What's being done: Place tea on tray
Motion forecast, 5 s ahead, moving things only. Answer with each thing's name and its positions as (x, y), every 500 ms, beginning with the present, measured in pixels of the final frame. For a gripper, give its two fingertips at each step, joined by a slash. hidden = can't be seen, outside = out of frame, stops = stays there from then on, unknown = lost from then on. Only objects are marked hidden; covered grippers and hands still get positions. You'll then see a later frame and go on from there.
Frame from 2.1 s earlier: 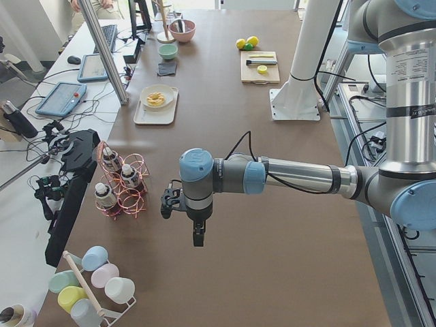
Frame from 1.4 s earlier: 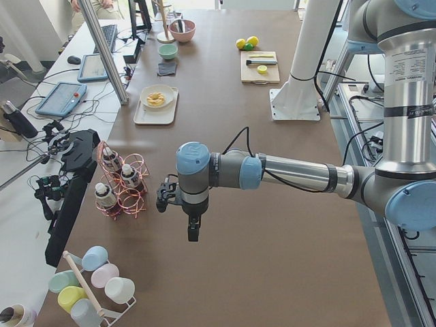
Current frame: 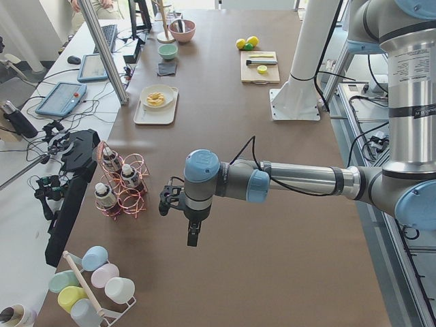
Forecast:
tea bottle with white cap: (133, 179) (133, 179) (133, 179) (133, 179) (133, 179) (133, 179) (133, 179) (133, 178) (133, 178) (132, 172) (132, 155)
robot's left gripper: (192, 243)/(196, 219) (195, 246)/(200, 222) (194, 245)/(200, 220) (187, 218)/(195, 195) (162, 175)/(172, 156) (133, 166)/(145, 150) (120, 172)/(130, 156) (121, 176)/(130, 160) (126, 171)/(130, 164) (124, 166)/(127, 159) (117, 146)/(120, 139)

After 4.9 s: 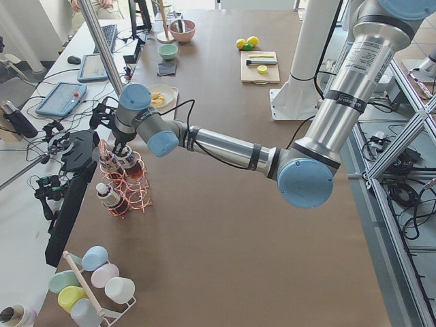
tea bottle with white cap: (129, 162) (138, 138) (150, 116) (175, 104) (199, 91) (212, 87) (217, 89) stops
robot's left gripper: (118, 153)/(121, 146) (120, 125)/(122, 118) (141, 104)/(142, 98) (169, 84)/(169, 79) (198, 76)/(198, 72) (208, 75)/(208, 71) (213, 77)/(213, 74) (214, 80)/(214, 77) (214, 82)/(215, 73) (210, 79)/(211, 68) (195, 95)/(199, 84)
robot's right gripper: (217, 4)/outside (217, 4)/outside (217, 4)/outside (220, 6)/(219, 0) (221, 6)/outside (221, 6)/(221, 0) (221, 6)/(221, 0) (221, 6)/(221, 0) (221, 6)/(221, 0) (220, 5)/(220, 0) (207, 6)/(208, 2)

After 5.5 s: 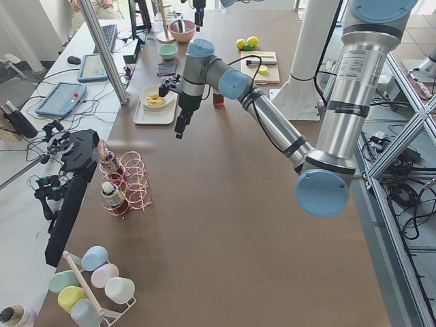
tea bottle with white cap: (219, 91) (219, 91) (219, 91) (219, 91) (219, 91) (219, 91) (219, 91) (217, 90) (208, 87) (199, 83) (184, 86)
robot's left gripper: (178, 140)/(186, 126) (176, 196)/(186, 178) (182, 224)/(193, 202) (184, 224)/(194, 200) (182, 222)/(193, 199) (181, 220)/(192, 197) (181, 220)/(192, 197) (181, 220)/(192, 197) (181, 220)/(191, 197) (178, 221)/(188, 198) (176, 228)/(186, 204)
robot's right gripper: (197, 32)/(199, 27) (211, 59)/(213, 52) (219, 74)/(220, 65) (213, 75)/(213, 65) (212, 79)/(213, 70) (213, 80)/(214, 74) (215, 79)/(215, 74) (216, 77)/(216, 74) (212, 71)/(212, 68) (198, 67)/(199, 63) (175, 69)/(176, 65)

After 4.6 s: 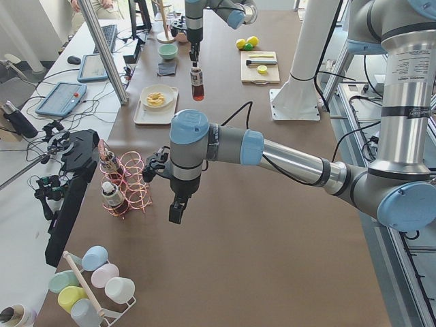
tea bottle with white cap: (197, 82) (181, 87) (166, 92) (156, 97) (154, 99) (155, 101) stops
robot's left gripper: (177, 222)/(188, 198) (176, 230)/(186, 206) (178, 237)/(188, 212) (178, 239)/(188, 213) (175, 242)/(185, 216) (173, 243)/(183, 217) (173, 243)/(183, 217) (173, 242)/(183, 216) (172, 241)/(182, 215) (173, 240)/(183, 214) (177, 266)/(185, 237)
robot's right gripper: (194, 67)/(195, 63) (171, 70)/(172, 66) (159, 76)/(160, 72) (151, 82)/(152, 78) (149, 83)/(150, 79) (151, 85)/(152, 82) (151, 86)/(152, 82) (150, 87)/(152, 80) (149, 83)/(152, 73) (168, 57)/(169, 47) (188, 33)/(185, 23)

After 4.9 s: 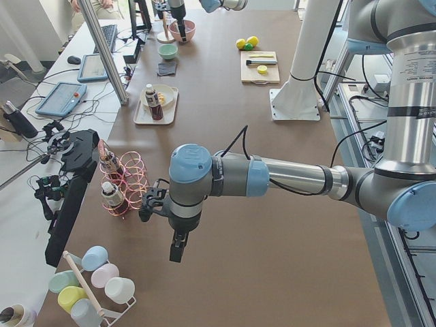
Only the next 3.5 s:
robot's left gripper: (177, 258)/(185, 230) (184, 273)/(191, 244) (181, 277)/(188, 247) (182, 272)/(188, 242) (185, 272)/(190, 242) (183, 253)/(190, 226) (177, 235)/(183, 211) (178, 237)/(184, 213)
robot's right gripper: (183, 41)/(181, 30) (196, 19)/(194, 10) (205, 11)/(203, 3) (212, 5)/outside (214, 4)/outside stops

